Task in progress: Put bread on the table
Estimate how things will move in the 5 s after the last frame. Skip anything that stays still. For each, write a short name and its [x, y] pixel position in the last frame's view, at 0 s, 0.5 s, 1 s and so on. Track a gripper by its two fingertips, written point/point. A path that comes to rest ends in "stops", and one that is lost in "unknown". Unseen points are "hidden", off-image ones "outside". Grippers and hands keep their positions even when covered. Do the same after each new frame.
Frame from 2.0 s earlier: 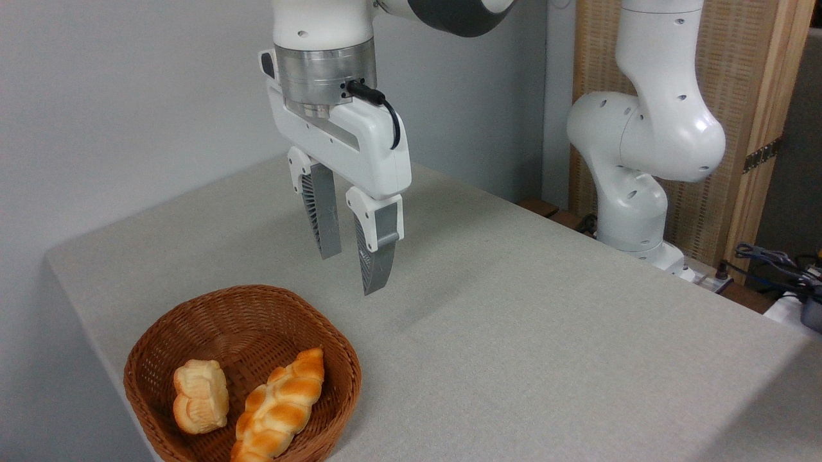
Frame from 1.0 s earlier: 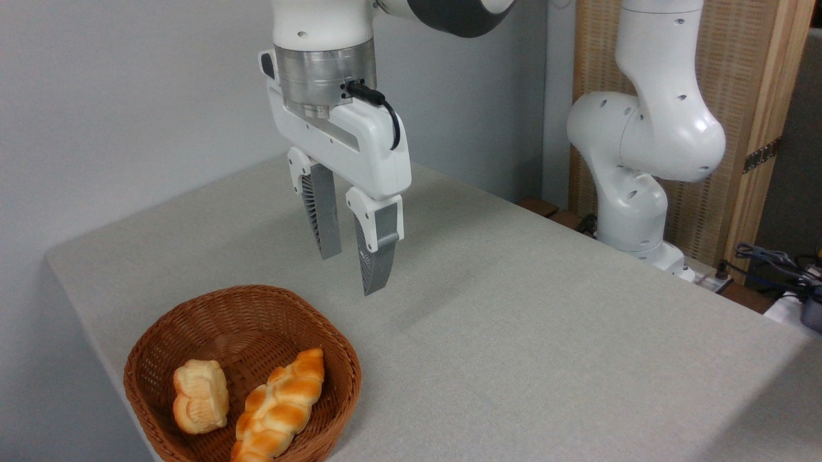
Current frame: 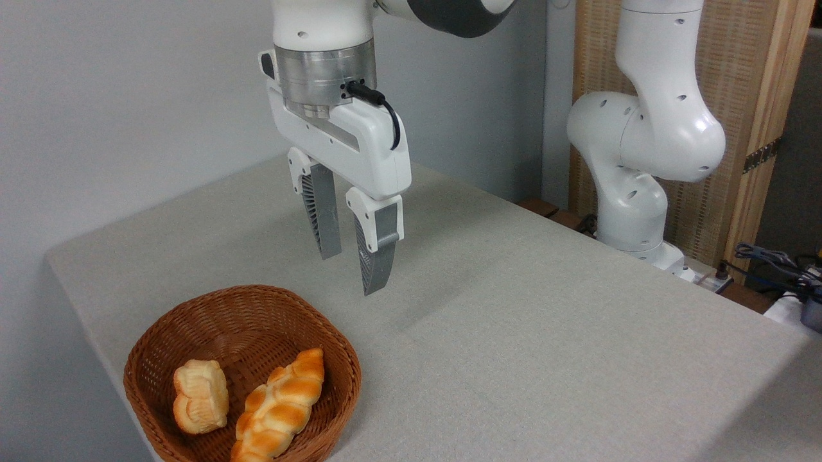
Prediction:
robot gripper: [331, 257]/[374, 293] [331, 257]/[374, 293] [333, 258]/[376, 294] [334, 258]/[378, 295] [276, 281]/[315, 323] [244, 311]/[272, 354] [212, 341]/[230, 384] [202, 368]/[205, 409] [204, 377]/[207, 415] [204, 382]/[205, 414] [201, 382]/[201, 409]

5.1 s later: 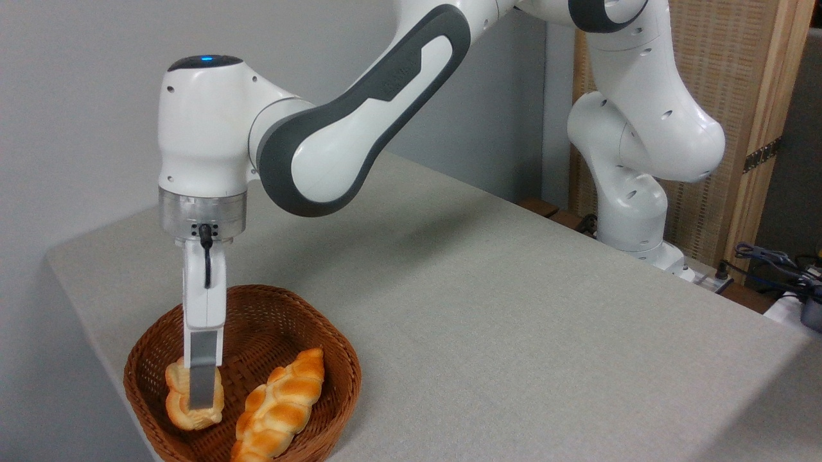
small golden bread roll: [194, 393] [220, 360] [256, 324] [325, 286] [368, 287] [387, 288] [396, 294] stops
robot gripper: [200, 382]/[200, 408] [222, 348]/[230, 372] [254, 311]/[269, 334] [319, 274]/[342, 294] [360, 276]/[385, 296] [374, 274]/[399, 297] [365, 267]/[394, 299] [337, 258]/[372, 292] [324, 259]/[363, 294] stops

